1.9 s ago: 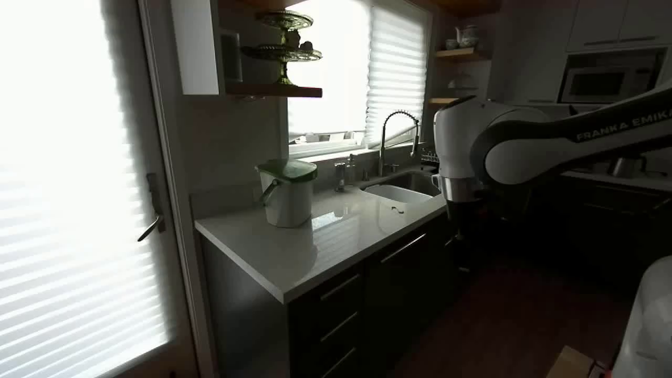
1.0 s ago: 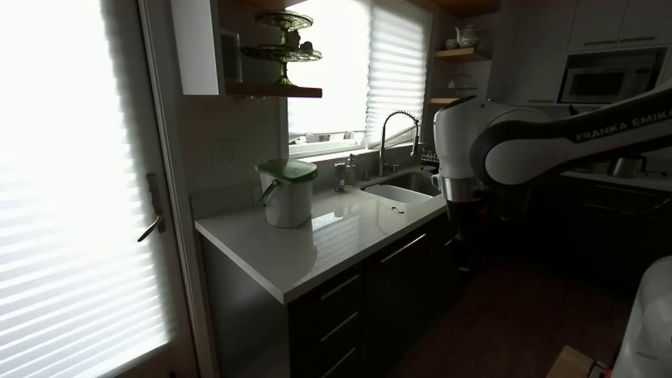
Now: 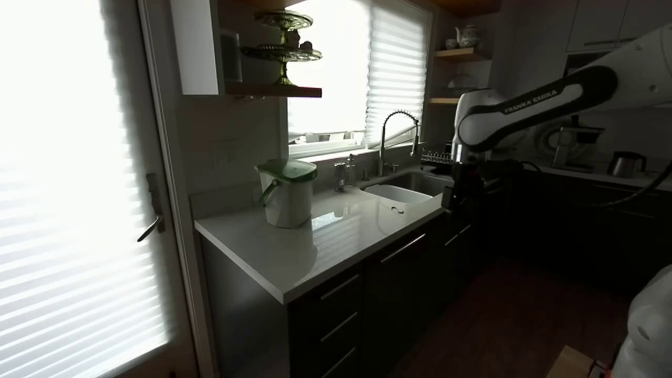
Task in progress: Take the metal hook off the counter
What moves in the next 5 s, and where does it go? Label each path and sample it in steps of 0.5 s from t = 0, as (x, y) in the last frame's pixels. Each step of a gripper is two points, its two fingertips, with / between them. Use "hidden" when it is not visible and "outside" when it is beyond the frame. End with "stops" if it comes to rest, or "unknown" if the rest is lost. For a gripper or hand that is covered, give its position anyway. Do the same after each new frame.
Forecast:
gripper: (471, 213)/(453, 221) (445, 200)/(426, 206) (439, 197)/(420, 203) (437, 200)/(415, 203) (426, 202)/(405, 203) (413, 200)/(394, 198) (410, 199)/(391, 198) (403, 200)/(390, 199) (391, 200)/(389, 200) (391, 203)/(391, 203) (391, 205)/(391, 205)

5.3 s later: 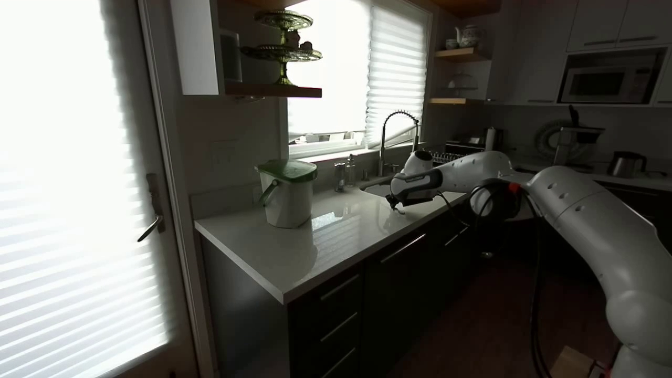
small metal hook: (398, 210) (401, 212) (402, 213) (407, 215) (412, 217) stops
gripper: (393, 206)/(393, 206) (397, 208)/(397, 208) (397, 209)/(397, 209) (402, 212)/(402, 212) (408, 213)/(408, 213) (409, 213)/(408, 213) (409, 215)/(409, 215) (410, 215)/(410, 215) (403, 208)/(403, 208) (409, 196)/(408, 197) (437, 186)/(425, 189)

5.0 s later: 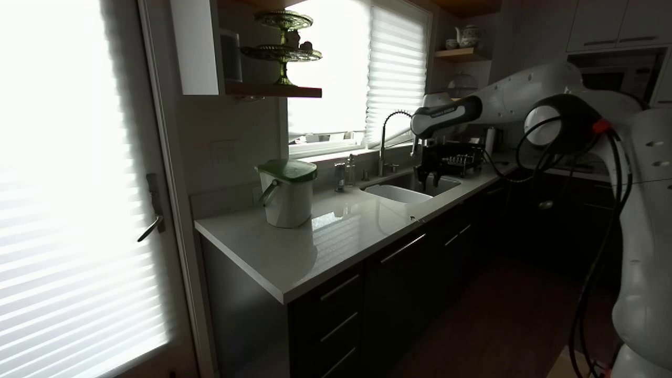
gripper: (437, 186)/(425, 189) (452, 185)/(432, 189) (450, 191)/(430, 192) (461, 221)/(443, 213) (461, 225)/(444, 216) (449, 226)/(434, 213) (438, 229)/(430, 212) (434, 228)/(432, 210) (424, 228)/(423, 210) (419, 226)/(418, 213) (420, 223)/(419, 219)

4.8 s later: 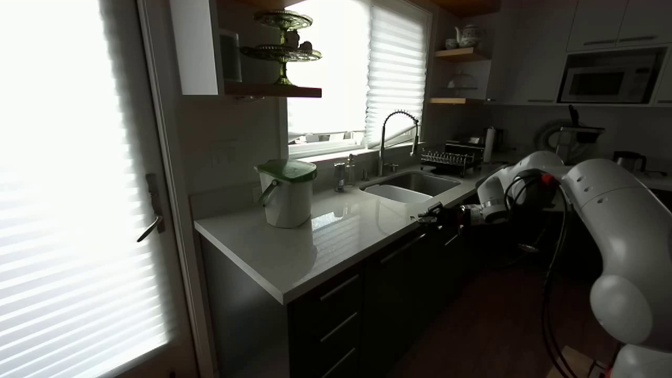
small metal hook: (415, 218) (417, 216) (425, 215) (425, 225) (424, 232) (423, 234) (422, 235) stops
gripper: (419, 224)/(419, 217) (420, 220)/(420, 219) (433, 218)/(432, 217) (433, 227)/(432, 225) (426, 237)/(425, 236) (426, 235)/(425, 234) (425, 237)/(425, 236) (423, 239)/(423, 238) stops

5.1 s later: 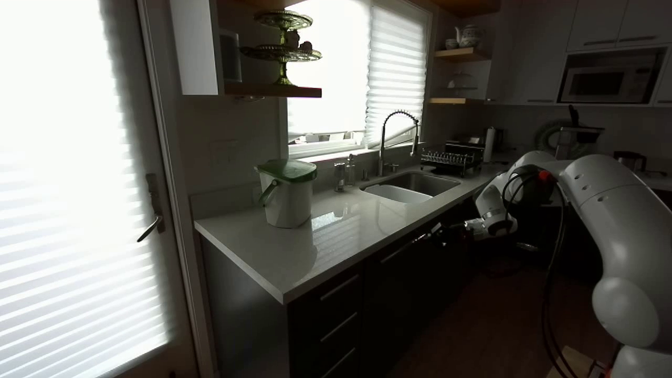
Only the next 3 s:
gripper: (423, 242)/(423, 241) (423, 242)/(423, 241) (424, 242)/(424, 241) (428, 249)/(427, 243) (437, 259)/(433, 243) (449, 243)/(441, 229) (443, 215)/(431, 207)

